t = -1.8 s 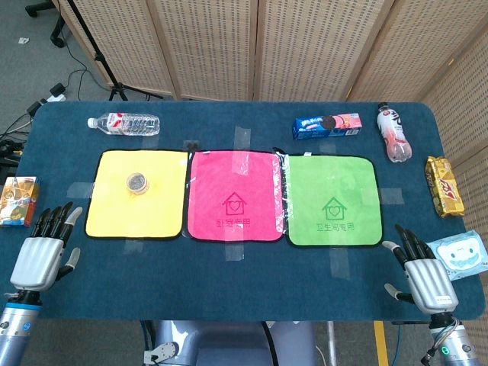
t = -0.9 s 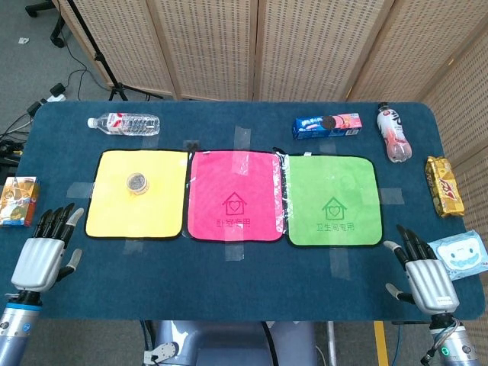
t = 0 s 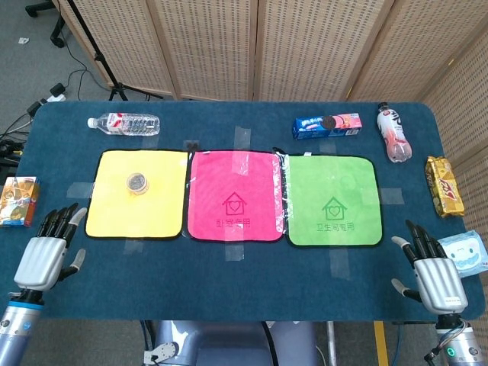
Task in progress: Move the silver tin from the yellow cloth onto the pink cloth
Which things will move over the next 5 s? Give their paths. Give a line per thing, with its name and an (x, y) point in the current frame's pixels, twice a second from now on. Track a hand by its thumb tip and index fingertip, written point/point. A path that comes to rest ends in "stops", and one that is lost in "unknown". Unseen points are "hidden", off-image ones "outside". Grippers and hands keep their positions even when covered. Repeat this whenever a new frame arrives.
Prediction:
silver tin: (137, 184) (137, 184) (137, 184) (137, 184) (137, 184) (137, 184) (137, 184) (137, 184) (138, 184) (144, 184) (153, 185)
left hand: (82, 251)/(85, 209) (100, 239)/(98, 201) (112, 222)/(106, 188) (113, 201)/(106, 171) (117, 195)/(109, 167) (127, 192)/(119, 165) (130, 193)/(122, 166) (131, 193)/(122, 167) (136, 194)/(129, 169) (144, 194)/(137, 170) (153, 195)/(147, 171)

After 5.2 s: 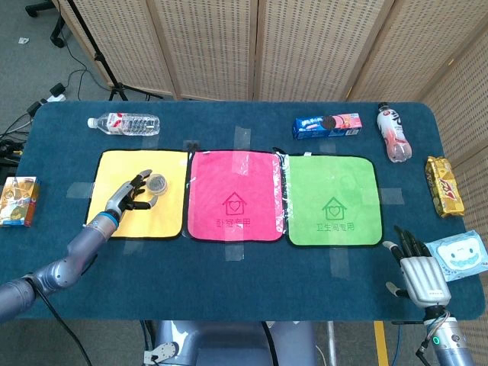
silver tin: (157, 185) (165, 188) (177, 191) (187, 193) (195, 194) (200, 194) (204, 194) (205, 194) (212, 193) (221, 195) (221, 195)
left hand: (156, 196)/(150, 171) (165, 200)/(160, 175) (176, 204)/(172, 177) (187, 206)/(182, 180) (192, 210)/(190, 181) (198, 212)/(196, 182) (202, 213)/(201, 183) (205, 210)/(202, 181) (212, 209)/(209, 181) (219, 211)/(217, 182) (202, 208)/(201, 175)

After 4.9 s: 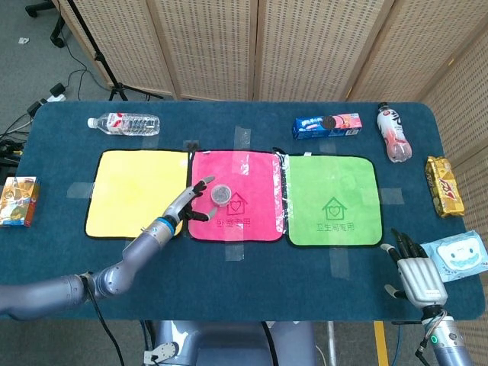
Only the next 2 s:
left hand: (216, 208)/(213, 178) (147, 205)/(150, 165) (105, 231)/(107, 191) (79, 246)/(81, 208) (77, 246)/(79, 208)
right hand: (386, 286)/(382, 246) (387, 283)/(384, 243) (389, 278)/(388, 238) (392, 273)/(394, 233) (393, 271)/(397, 230)

